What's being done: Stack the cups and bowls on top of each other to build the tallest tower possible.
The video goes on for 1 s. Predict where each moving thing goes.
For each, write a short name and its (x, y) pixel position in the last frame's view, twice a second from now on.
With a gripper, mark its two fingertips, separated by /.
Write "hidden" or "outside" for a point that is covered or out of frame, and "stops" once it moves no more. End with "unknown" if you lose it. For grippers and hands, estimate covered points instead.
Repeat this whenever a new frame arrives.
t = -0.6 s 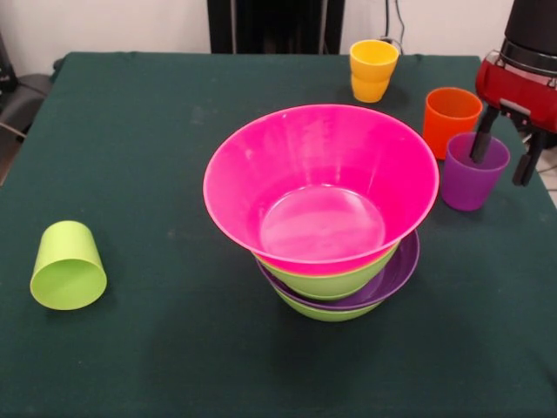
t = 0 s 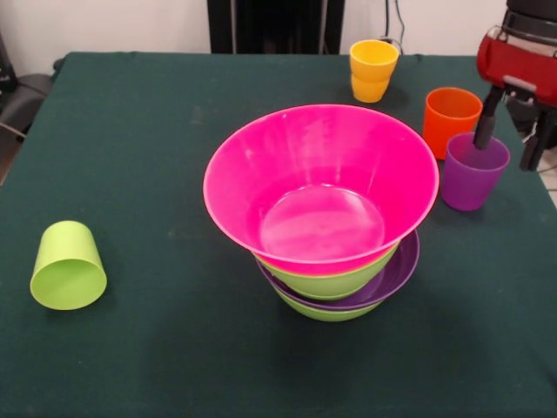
gripper: (526, 166)/(491, 149) outside/(524, 129) outside/(536, 119)

